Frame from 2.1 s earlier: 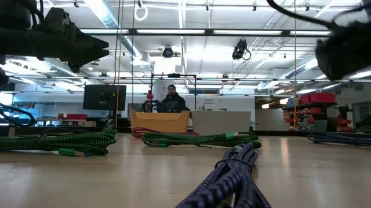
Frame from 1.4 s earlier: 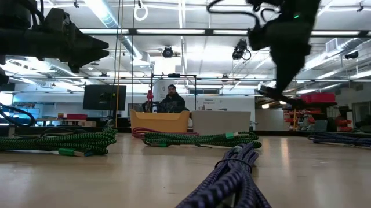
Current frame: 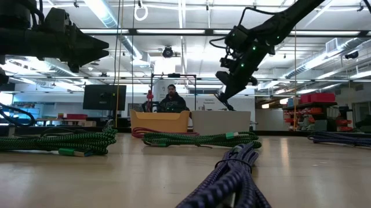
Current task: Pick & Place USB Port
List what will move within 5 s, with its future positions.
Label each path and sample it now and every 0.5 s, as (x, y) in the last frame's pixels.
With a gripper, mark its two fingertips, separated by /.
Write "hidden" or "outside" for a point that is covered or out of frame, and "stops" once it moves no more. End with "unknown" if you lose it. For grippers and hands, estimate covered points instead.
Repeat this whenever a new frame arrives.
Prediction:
purple braided USB cable: (346, 139) (346, 139) (346, 139) (346, 139) (346, 139) (346, 139) (345, 139) (337, 134) (290, 89) (228, 12) (213, 1)
robot's left gripper: (109, 53)/(109, 46) (109, 53)/(109, 46) (109, 54)/(109, 47) (109, 56)/(109, 49) (109, 56)/(109, 49) (109, 56)/(109, 49) (109, 56)/(109, 49) (109, 56)/(109, 49) (109, 56)/(109, 49) (109, 45)/(107, 36) (107, 30)/(103, 20)
robot's right gripper: (225, 98)/(225, 98) (221, 101)/(224, 101) (229, 89)/(233, 91) (288, 93)/(293, 95) (328, 103)/(329, 104) (349, 127)/(349, 125) (359, 148)/(360, 146) (360, 151)/(360, 150) (266, 83)/(266, 83) outside outside

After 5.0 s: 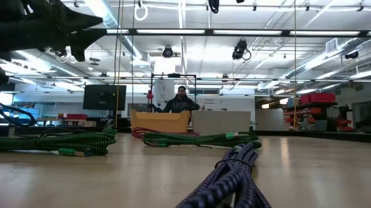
purple braided USB cable: (213, 1) (213, 1) (213, 1) (214, 2) (214, 2) (215, 2) (214, 3) (203, 8) (181, 33) (157, 77) (153, 99)
robot's left gripper: (107, 30)/(103, 20) (122, 16)/(118, 5) outside outside outside outside outside outside (189, 29)/(189, 29) (163, 73)/(163, 73) (164, 94)/(164, 95)

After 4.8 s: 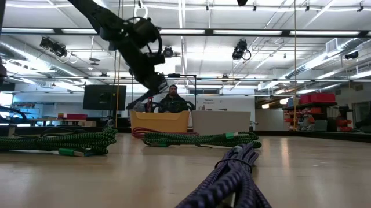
purple braided USB cable: (148, 96) (162, 104) (161, 107) hidden hidden hidden hidden hidden hidden hidden hidden
red braided USB cable: (164, 134) (164, 134) (164, 134) (164, 134) (164, 134) (164, 134) (162, 134) (160, 134) (158, 105) (160, 75) (160, 79)
robot's left gripper: (159, 93)/(159, 93) (171, 99)/(171, 100) (166, 104)/(169, 107) (166, 99)/(169, 103) (166, 91)/(165, 89) (162, 107)/(158, 108) (164, 129)/(161, 131) (167, 140)/(165, 141) (158, 113)/(157, 114) (163, 61)/(163, 61) (163, 83)/(163, 83)

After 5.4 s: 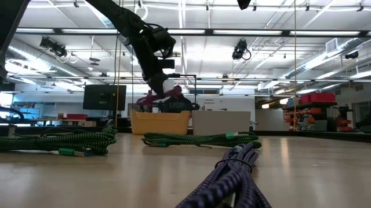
red braided USB cable: (159, 96) (159, 118) hidden hidden hidden hidden hidden hidden hidden hidden hidden
green braided USB cable: (109, 131) (109, 131) (109, 131) (109, 131) (109, 131) (109, 131) (111, 131) (108, 131) (115, 117) (131, 91) (148, 80)
robot's left gripper: (163, 97)/(163, 98) (162, 96)/(163, 98) (146, 87)/(146, 88) (115, 93)/(120, 94) (119, 108)/(126, 107) (113, 120)/(121, 120) (108, 131)/(116, 130) (107, 137)/(114, 136) (118, 122)/(119, 122) (135, 87)/(135, 86) (149, 80)/(149, 80)

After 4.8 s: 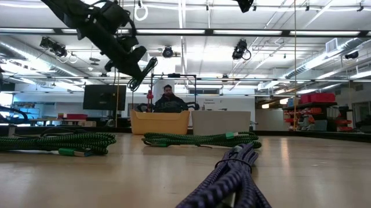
green braided USB cable: (143, 74) (157, 90) hidden hidden hidden hidden hidden hidden hidden hidden hidden
black bundled USB cable: (67, 136) (67, 136) (67, 136) (67, 136) (67, 136) (67, 136) (67, 136) (67, 136) (88, 130) (127, 80) (167, 8)
robot's left gripper: (144, 78)/(145, 77) (157, 92)/(157, 92) (159, 109)/(159, 109) (156, 110)/(158, 114) (158, 93)/(162, 96) (128, 74)/(133, 71) (89, 95)/(94, 93) (72, 125)/(76, 124) (69, 144)/(71, 145) (137, 96)/(137, 96) outside

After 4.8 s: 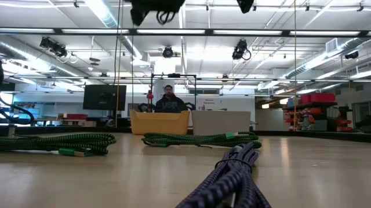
black bundled USB cable: (167, 8) hidden hidden hidden (216, 1) (222, 30) (223, 63) (222, 96) hidden hidden hidden
robot's left gripper: (180, 9)/(180, 8) outside outside outside outside outside outside outside outside stops
robot's right gripper: outside outside outside outside outside (225, 23)/(225, 23) (215, 74)/(215, 74) (221, 102)/(221, 102) (222, 105)/(225, 104) (214, 70)/(217, 73) (242, 40)/(237, 53)

